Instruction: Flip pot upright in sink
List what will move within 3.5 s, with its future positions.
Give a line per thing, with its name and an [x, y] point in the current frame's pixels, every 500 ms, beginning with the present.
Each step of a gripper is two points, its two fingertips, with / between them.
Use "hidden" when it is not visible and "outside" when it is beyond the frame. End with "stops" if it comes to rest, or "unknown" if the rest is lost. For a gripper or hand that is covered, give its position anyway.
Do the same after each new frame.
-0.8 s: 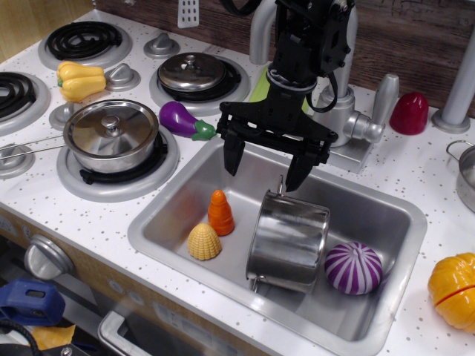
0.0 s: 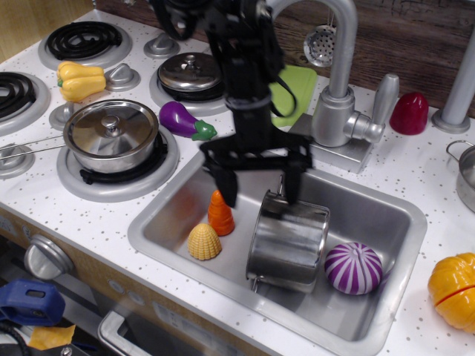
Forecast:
steel pot with two handles: [288, 242] [288, 242] [288, 242] [290, 242] [301, 245] [289, 245] [276, 240] [262, 236]
black robot gripper: [231, 206]/[292, 203] [244, 215]/[297, 200] [257, 223]/[302, 199] [271, 230]/[308, 206] [295, 232]/[314, 221] [296, 226]/[308, 223] [293, 231]/[307, 228] [290, 235]/[305, 233]

